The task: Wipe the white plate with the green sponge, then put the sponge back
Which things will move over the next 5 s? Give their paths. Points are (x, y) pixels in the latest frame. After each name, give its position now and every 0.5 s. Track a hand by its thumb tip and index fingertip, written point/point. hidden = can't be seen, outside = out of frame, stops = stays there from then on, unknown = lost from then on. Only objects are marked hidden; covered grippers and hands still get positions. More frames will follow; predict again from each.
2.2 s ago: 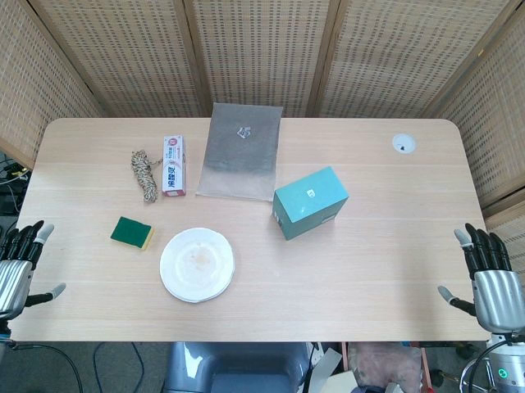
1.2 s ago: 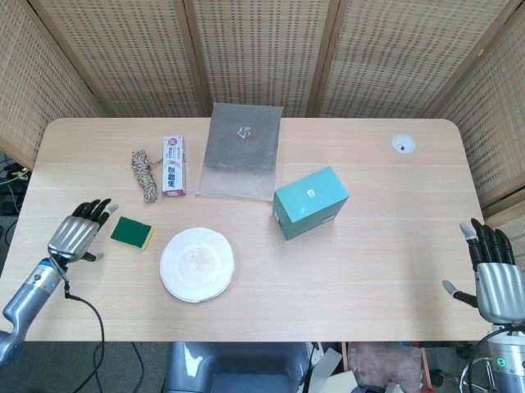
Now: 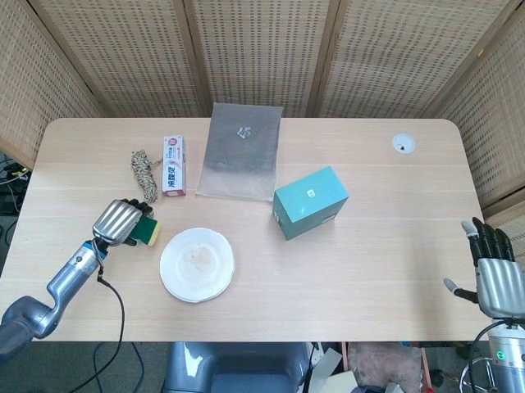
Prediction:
green and yellow sponge: (140, 229) (189, 250) (205, 259) (204, 256) (202, 254) (203, 262) (202, 256) (203, 248) (204, 253) (200, 253) (198, 261)
left robot hand: (136, 245)/(153, 212) (181, 264)/(202, 234) (199, 273)/(219, 244) (200, 271)/(217, 242) (198, 269)/(215, 239) (199, 278)/(215, 248) (200, 271)/(214, 241) (200, 263)/(214, 233) (202, 267)/(214, 237) (198, 268)/(212, 237) (196, 275)/(209, 245)
right robot hand: (445, 280)/(463, 222) (451, 277)/(472, 219) (457, 275)/(480, 217) stops

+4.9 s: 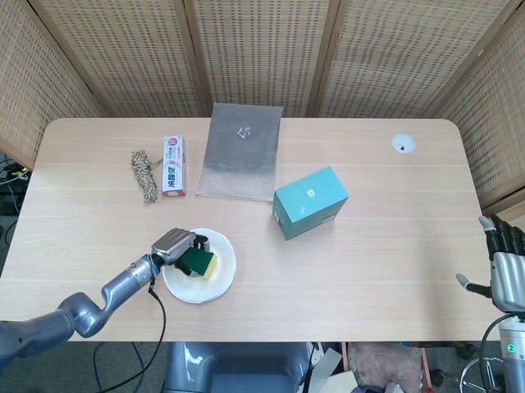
green and yellow sponge: (197, 261) (201, 259) (211, 262) (209, 263) (220, 260) (221, 262) (215, 260) (207, 255) (204, 256) (170, 238) (131, 231)
left robot hand: (195, 276)/(208, 246) (198, 274)/(212, 243) (208, 277)/(222, 246) (207, 278)/(219, 247) (217, 274)/(231, 243) (220, 277)/(233, 247) (213, 275)/(226, 245) (206, 270)/(218, 239) (202, 271)/(215, 241) (170, 253)/(180, 222) (132, 248)/(140, 210)

